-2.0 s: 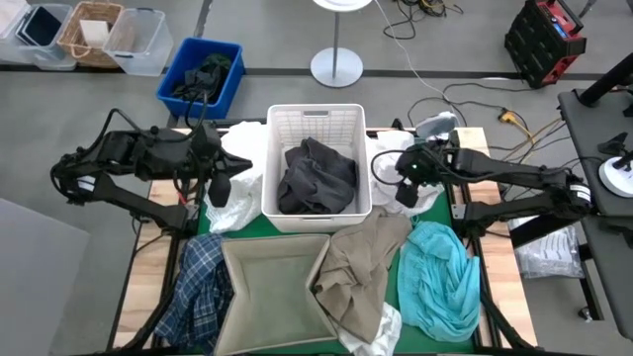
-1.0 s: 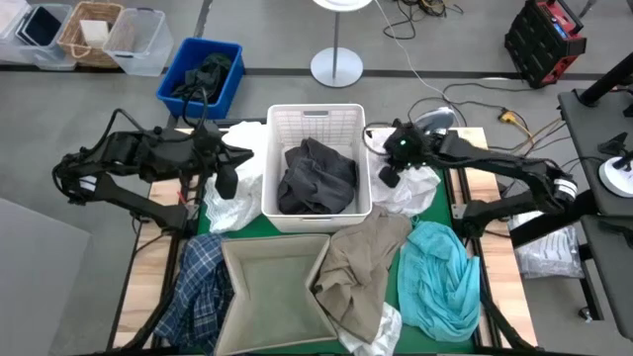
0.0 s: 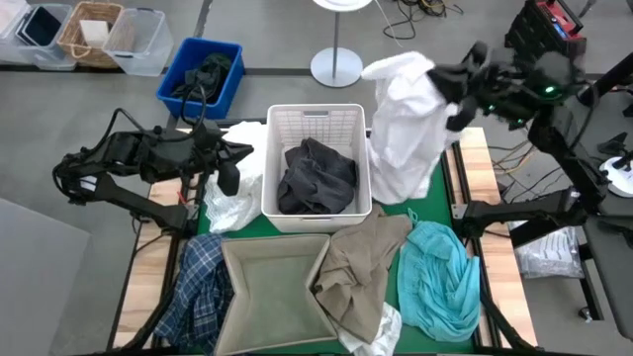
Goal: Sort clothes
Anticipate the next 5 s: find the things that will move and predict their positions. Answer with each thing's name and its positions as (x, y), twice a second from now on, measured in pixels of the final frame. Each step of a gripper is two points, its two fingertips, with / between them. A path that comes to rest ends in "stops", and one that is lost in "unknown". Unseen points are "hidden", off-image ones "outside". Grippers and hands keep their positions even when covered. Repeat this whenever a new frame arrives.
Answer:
white shirt: (408, 127) (415, 102) (397, 126) (340, 188) (295, 238) (283, 252) (279, 256) (275, 267) (274, 270) stops
robot's left gripper: (252, 148)/(252, 148) (249, 153)/(249, 153) (235, 149)/(235, 149) (219, 145)/(219, 145) (206, 140)/(206, 140) (206, 144)/(206, 144) (205, 151)/(205, 151) (203, 153)/(203, 153) (205, 172)/(205, 172) stops
robot's right gripper: (422, 66)/(422, 66) outside outside (359, 96)/(359, 96) (261, 211)/(261, 211) (284, 245)/(284, 245) (286, 251)/(286, 244) (285, 255)/(286, 240) (280, 238)/(281, 229) (255, 248)/(255, 248) (292, 282)/(292, 281)

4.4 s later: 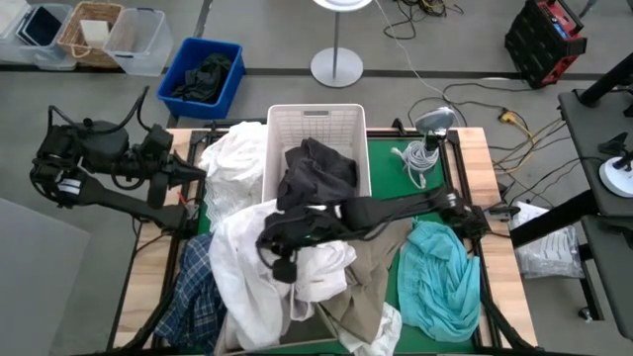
white shirt: (274, 270) (276, 273) (279, 274) (281, 275) (282, 276) (282, 276) (277, 292) (273, 304) stops
robot's right gripper: (256, 244)/(256, 244) (284, 283)/(284, 283) (303, 269)/(303, 266) (325, 231)/(327, 210) (301, 242)/(301, 222) (297, 233)/(297, 233) (277, 250)/(277, 250) (258, 292)/(258, 292) (286, 288)/(286, 288) (299, 276)/(298, 270) (269, 269)/(270, 252)

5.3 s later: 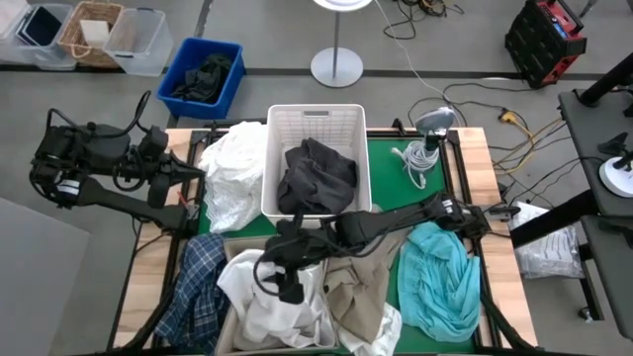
robot's left gripper: (204, 175)/(204, 175) (204, 174)/(204, 174) (201, 173)/(201, 173) (210, 177)/(210, 177) (224, 180)/(224, 180) (226, 172)/(226, 172) (226, 172)/(226, 172) (227, 182)/(227, 182) (241, 174)/(241, 174) (237, 163)/(237, 163) (230, 175)/(230, 175)
robot's right gripper: (263, 281)/(263, 263) (296, 272)/(296, 272) (289, 263)/(289, 262) (297, 263)/(298, 249) (247, 272)/(247, 261) (268, 273)/(268, 272) (277, 261)/(277, 261) (348, 227)/(348, 227) (367, 190)/(367, 190) (353, 155)/(353, 154) (357, 154)/(357, 153)

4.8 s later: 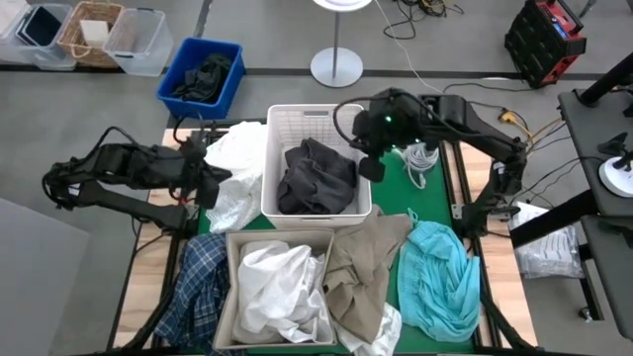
turquoise garment: (438, 281) (438, 281) (438, 281) (438, 281) (438, 281) (438, 281) (437, 281) (421, 234) (405, 143) (376, 139) (337, 125)
robot's left gripper: (231, 174)/(231, 174) (233, 172)/(233, 172) (248, 168)/(248, 168) (257, 169)/(257, 169) (261, 167)/(261, 167) (262, 166)/(262, 166) (263, 161)/(263, 161) (263, 156)/(263, 156) (257, 151)/(257, 151) (259, 153)/(259, 153) (252, 148)/(252, 148)
robot's right gripper: (351, 146)/(351, 146) (376, 167)/(376, 166) (406, 204)/(409, 195) (426, 241)/(429, 226) (433, 248)/(438, 234) (432, 250)/(436, 242) (431, 242)/(431, 242) (417, 192)/(417, 192) (417, 116)/(417, 116) (386, 89)/(386, 89) (326, 46)/(326, 46)

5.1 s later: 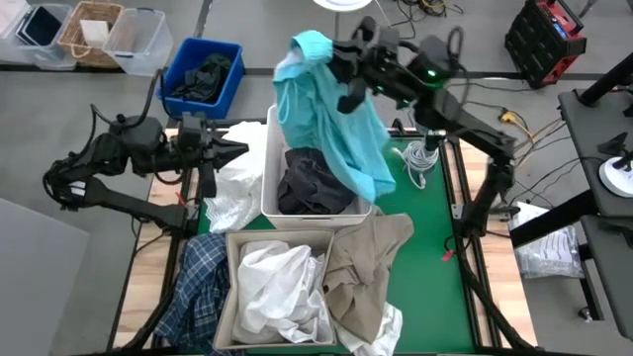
turquoise garment: (327, 121) (296, 115) (306, 123) (323, 134) (325, 150) stops
robot's left gripper: (247, 148)/(247, 148) (222, 130)/(222, 130) (223, 134)/(223, 134) (226, 134)/(226, 134) (229, 135)/(229, 135) (229, 136)/(229, 136) stops
robot's right gripper: (314, 42)/(314, 42) (288, 39)/(288, 39) (311, 46)/(311, 46) (312, 82)/(312, 82) (291, 126)/(291, 126) (310, 145)/(310, 145) (310, 145)/(310, 145) (310, 144)/(310, 144) (310, 142)/(311, 141) (308, 144)/(313, 136) (311, 131)/(318, 120)

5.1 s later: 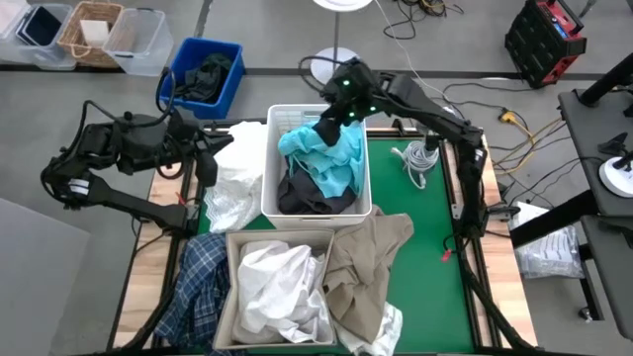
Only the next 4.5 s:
robot's left gripper: (232, 138)/(232, 138) (233, 152)/(233, 152) (221, 158)/(221, 158) (233, 167)/(233, 167) (239, 169)/(239, 169) (233, 156)/(235, 163) (240, 170)/(241, 178) (244, 177)/(245, 183) (242, 169)/(242, 169) (219, 121)/(219, 121)
robot's right gripper: (313, 128)/(320, 118) (337, 129)/(341, 118) (349, 135)/(351, 125) (342, 141)/(345, 129) (340, 142)/(343, 129) (339, 143)/(342, 129) (338, 143)/(342, 129) (338, 140)/(343, 126) (338, 140)/(343, 126) (333, 134)/(336, 119)

